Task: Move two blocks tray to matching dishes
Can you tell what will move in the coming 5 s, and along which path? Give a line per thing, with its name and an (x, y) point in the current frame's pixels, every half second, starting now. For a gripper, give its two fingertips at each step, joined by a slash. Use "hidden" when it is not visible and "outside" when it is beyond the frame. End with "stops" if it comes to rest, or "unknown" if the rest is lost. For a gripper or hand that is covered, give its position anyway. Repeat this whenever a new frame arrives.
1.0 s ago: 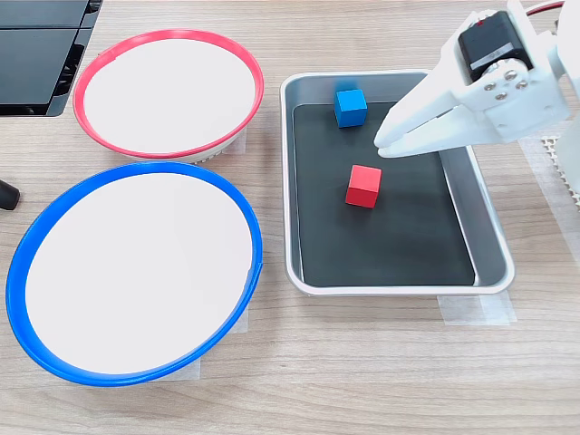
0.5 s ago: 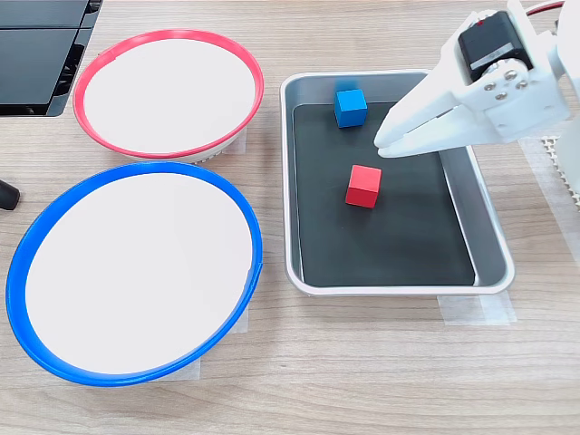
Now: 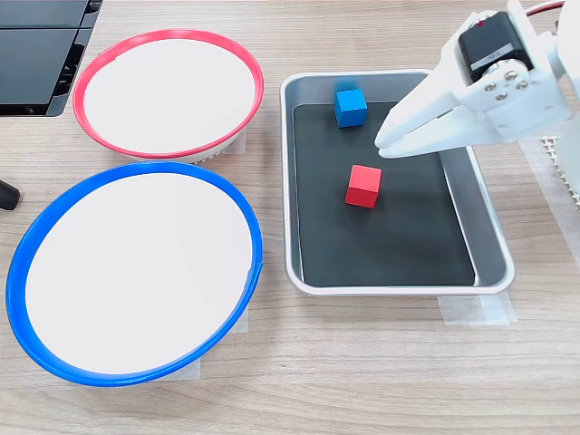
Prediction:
red cube: (363, 186) (363, 186) (353, 178) (300, 139) (169, 83) (167, 101) (167, 101) hidden hidden hidden hidden
blue cube: (351, 108) (351, 108) hidden (351, 108) (351, 108) (351, 108) (351, 108) (293, 156) (235, 203) (177, 251) (119, 289)
gripper: (390, 136)/(390, 136) (393, 129)/(390, 128) (384, 185)/(341, 184) (340, 166)/(325, 165) (178, 86)/(163, 80) (210, 91)/(197, 87) (369, 80)/(348, 81) (360, 100)/(328, 104) (320, 110)/(307, 110) (191, 245)/(174, 246) (147, 240)/(123, 239)

